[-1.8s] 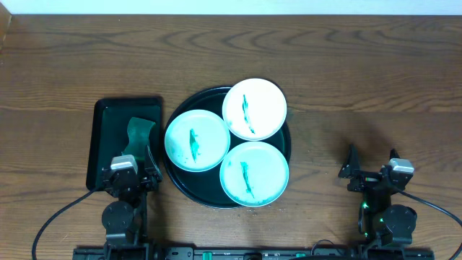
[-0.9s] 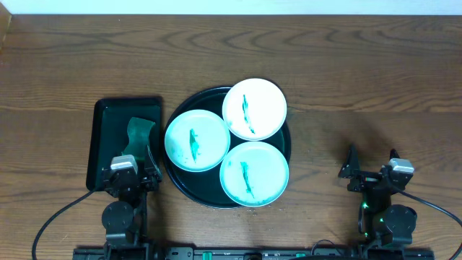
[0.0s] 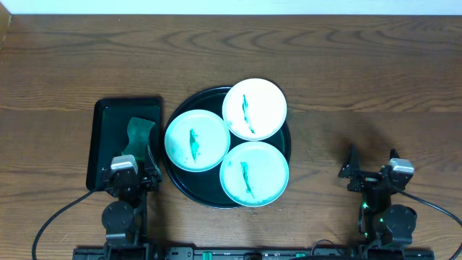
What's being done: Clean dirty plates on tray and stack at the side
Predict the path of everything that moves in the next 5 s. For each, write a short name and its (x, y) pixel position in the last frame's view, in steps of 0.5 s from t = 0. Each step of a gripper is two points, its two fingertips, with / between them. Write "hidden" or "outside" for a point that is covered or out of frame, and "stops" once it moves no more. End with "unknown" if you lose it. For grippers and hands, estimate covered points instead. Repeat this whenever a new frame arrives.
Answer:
robot's left gripper: (118, 150)/(147, 146) (118, 150)/(147, 146) (118, 150)/(147, 146) (118, 150)/(147, 146) (118, 150)/(147, 146) (118, 150)/(147, 146) (120, 150)/(149, 147) (103, 131)/(136, 127) (104, 118)/(138, 116) (127, 119)/(156, 118) (132, 122)/(160, 118)
robot's right gripper: (352, 144)/(390, 150) (352, 144)/(390, 150) (352, 144)/(390, 150) (352, 144)/(390, 150) (352, 144)/(390, 150) (352, 145)/(391, 150) (353, 144)/(396, 146) (365, 130)/(414, 131) (348, 100)/(392, 93) (332, 103)/(367, 100) (301, 92)/(323, 92)

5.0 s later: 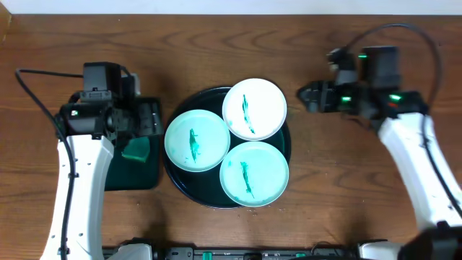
green sponge: (139, 139) (139, 139) (139, 139) (139, 139) (139, 140) (139, 140) (139, 141) (134, 130) (167, 130) (182, 143) (197, 144)
robot's left gripper: (129, 123)/(157, 119) (97, 129)/(128, 118) (101, 134)/(131, 124) (104, 136)/(133, 126) (110, 135)/(134, 128) (131, 140)/(146, 139) (140, 140)/(141, 140) (134, 129)/(135, 128) (169, 125)/(170, 125) (182, 143)/(183, 143) (207, 143)/(208, 142)
robot's right gripper: (296, 93)/(317, 93) (232, 113)/(244, 113) (222, 137)/(232, 136) (225, 138)/(229, 138) stops

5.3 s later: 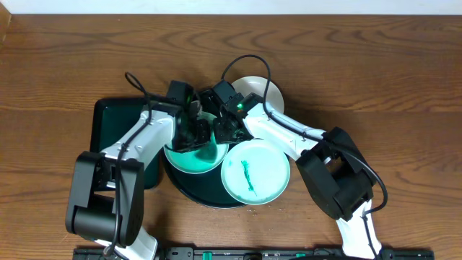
mint green plate: (196, 142) (196, 142) (196, 142) (195, 147) (195, 147) (194, 147) (195, 146) (198, 144) (204, 125) (209, 113) (212, 109)
white plate: (252, 107) (252, 107) (252, 107) (244, 103) stops
green sponge: (204, 144) (182, 144) (204, 134) (181, 147) (201, 140) (182, 142) (178, 132) (145, 106) (139, 101) stops
robot's left gripper: (206, 143)/(207, 143) (180, 148)/(182, 148) (202, 131)/(203, 131) (179, 151)/(180, 151) (206, 133)/(208, 133) (175, 148)/(176, 148) (181, 122)/(183, 122) (137, 101)/(139, 100) stops
robot's right gripper: (226, 137)/(226, 137) (226, 137)/(226, 137) (226, 137)/(226, 137) (225, 136)/(225, 136) (225, 136)/(225, 136) (224, 136)/(224, 136) (224, 137)/(224, 137) (226, 134)/(226, 134) (235, 106)/(235, 106) (224, 101)/(224, 101) (222, 102)/(222, 102)

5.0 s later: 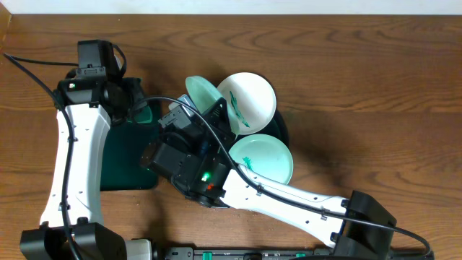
mint green plate: (212, 108) (216, 117) (287, 88) (327, 111) (322, 131) stops
mint green plate: (258, 167) (258, 167) (258, 167) (258, 167) (258, 167) (258, 167) (260, 166) (244, 161) (215, 156) (213, 161) (213, 161)
green sponge: (139, 101) (139, 103) (139, 103) (139, 103) (139, 103) (139, 103) (139, 103) (139, 103) (140, 105) (154, 119) (197, 154)
robot's left gripper: (134, 102)/(136, 101) (135, 103)/(136, 103) (135, 103)/(136, 103) (135, 103)/(137, 103) (135, 103)/(137, 103) (135, 103)/(137, 103) (135, 103)/(137, 103) (135, 103)/(137, 103) (135, 103)/(137, 103) (156, 119)/(158, 119) (198, 157)/(200, 157)
robot's right gripper: (223, 102)/(223, 102) (234, 102)/(234, 102) (339, 83)/(339, 83) (361, 120)/(361, 120) (350, 135)/(357, 138) (319, 134)/(330, 136) (288, 154)/(299, 153) (284, 160)/(284, 160) (245, 148)/(245, 148) (243, 157)/(243, 157) (243, 157)/(243, 157)

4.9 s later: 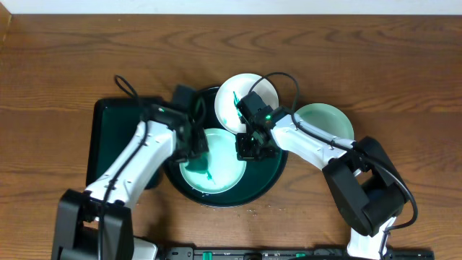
mint green plate: (213, 161) (213, 161) (213, 161) (212, 160) (212, 160) (211, 159) (211, 161) (212, 160) (212, 161) (214, 154) (216, 144)
green sponge: (197, 152) (203, 162) (215, 158) (200, 161) (213, 158) (198, 159) (213, 159) (200, 162) (219, 156) (203, 144) (176, 132)
robot's left gripper: (197, 154)/(198, 153) (202, 163)/(203, 162) (211, 154)/(212, 154) (199, 166)/(201, 165) (219, 160)/(220, 160) (190, 159)/(192, 159) (217, 167)/(218, 167) (193, 160)/(194, 159) (224, 162)/(225, 162) (190, 150)/(192, 150) (159, 118)/(161, 118)

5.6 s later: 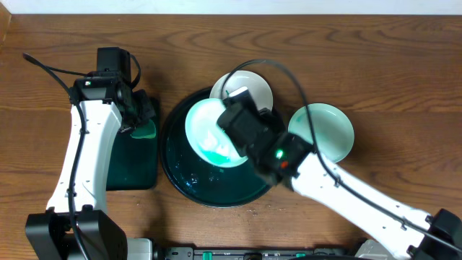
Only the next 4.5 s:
mint green plate: (219, 133) (224, 115) (224, 122) (244, 130) (300, 118) (320, 131) stops
robot's right gripper: (248, 117)/(248, 117) (242, 108)/(242, 108) (244, 109)/(244, 109) (251, 111)/(251, 111) (354, 114)/(354, 114) (355, 139)/(355, 139) (338, 118)/(358, 124) (279, 75)/(295, 73) (266, 93)/(274, 91) (263, 95)/(263, 95)

